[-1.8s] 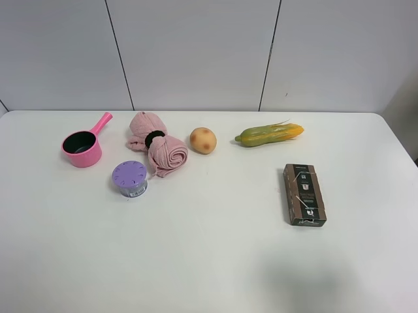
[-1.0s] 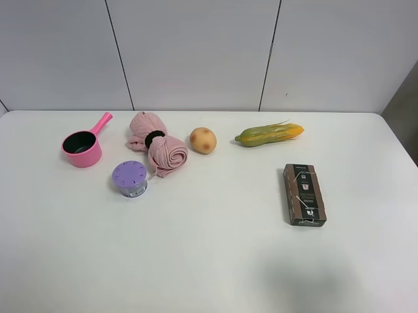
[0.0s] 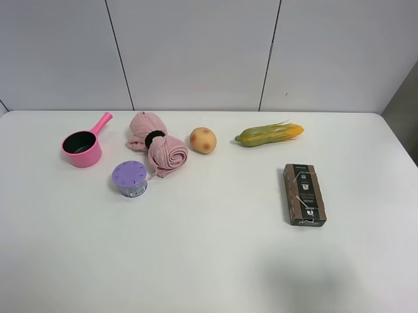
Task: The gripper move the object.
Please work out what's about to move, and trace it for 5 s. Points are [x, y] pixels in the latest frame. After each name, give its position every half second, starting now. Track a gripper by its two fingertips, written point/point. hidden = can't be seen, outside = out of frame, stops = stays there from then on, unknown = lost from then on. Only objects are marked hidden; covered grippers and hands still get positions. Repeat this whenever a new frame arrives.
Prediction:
pink saucepan with handle: [84, 143] [84, 143] [84, 143] [84, 143] [84, 143] [84, 143] [84, 143] [84, 143] [84, 143] [85, 145] [76, 126]
black robot gripper: outside outside outside outside [76, 123]/[56, 108] [96, 136]/[76, 125] [101, 145]/[79, 133] [106, 155]/[83, 141] [110, 162]/[85, 148] [104, 158]/[91, 150] [92, 137]/[88, 133]

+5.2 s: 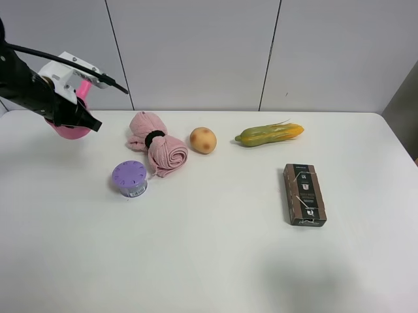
pink saucepan with handle: [70, 113] [129, 123] [188, 145] [205, 174] [213, 187] [215, 189] stops
black robot gripper: [87, 124]/[83, 120] [140, 140]/[135, 136] [194, 170]/[189, 165] [210, 198]/[206, 192] [219, 207]/[215, 202] [220, 209]/[216, 204] [222, 209]/[218, 204] [226, 212]/[215, 201] [226, 198]/[200, 174] [196, 147]/[171, 127] [106, 80]/[82, 65]

